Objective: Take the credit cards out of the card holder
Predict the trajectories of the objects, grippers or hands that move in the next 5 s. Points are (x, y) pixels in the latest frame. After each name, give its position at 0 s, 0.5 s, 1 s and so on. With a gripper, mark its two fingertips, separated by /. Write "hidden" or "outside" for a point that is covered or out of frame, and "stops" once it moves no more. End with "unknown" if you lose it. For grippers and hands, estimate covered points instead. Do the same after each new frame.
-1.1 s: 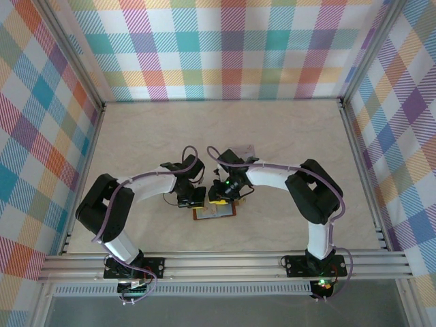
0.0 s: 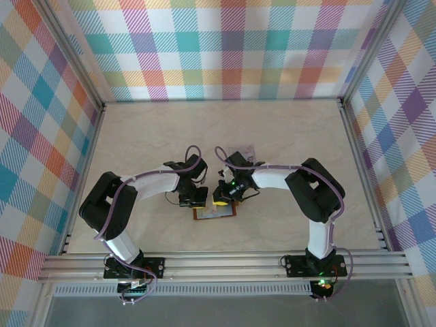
white patterned credit card: (211, 204) (213, 204) (220, 202) (224, 200) (229, 197) (236, 176) (244, 156) stops
robot's left gripper: (202, 207)/(202, 207) (202, 206)/(202, 206) (201, 206)/(201, 206) (198, 202)/(199, 202) (199, 197)/(199, 197) (199, 197)/(199, 197) (198, 197)/(198, 197) (196, 197)/(196, 197) stops
robot's right gripper: (214, 203)/(215, 203) (218, 202)/(218, 202) (225, 199)/(225, 199) (223, 197)/(224, 197) (231, 195)/(231, 194) (249, 189)/(249, 188) (250, 154)/(250, 154) (242, 145)/(242, 145) (243, 151)/(243, 148) (242, 142)/(241, 134) (241, 143)/(240, 133)

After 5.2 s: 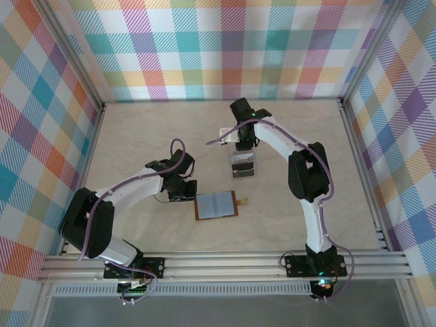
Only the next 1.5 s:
robot's left gripper: (192, 198)/(193, 198) (182, 194)/(189, 194) (150, 176)/(174, 173) (128, 170)/(151, 165)
robot's right gripper: (242, 146)/(241, 136) (241, 144)/(243, 131) (260, 156)/(277, 138) (285, 160)/(308, 158)

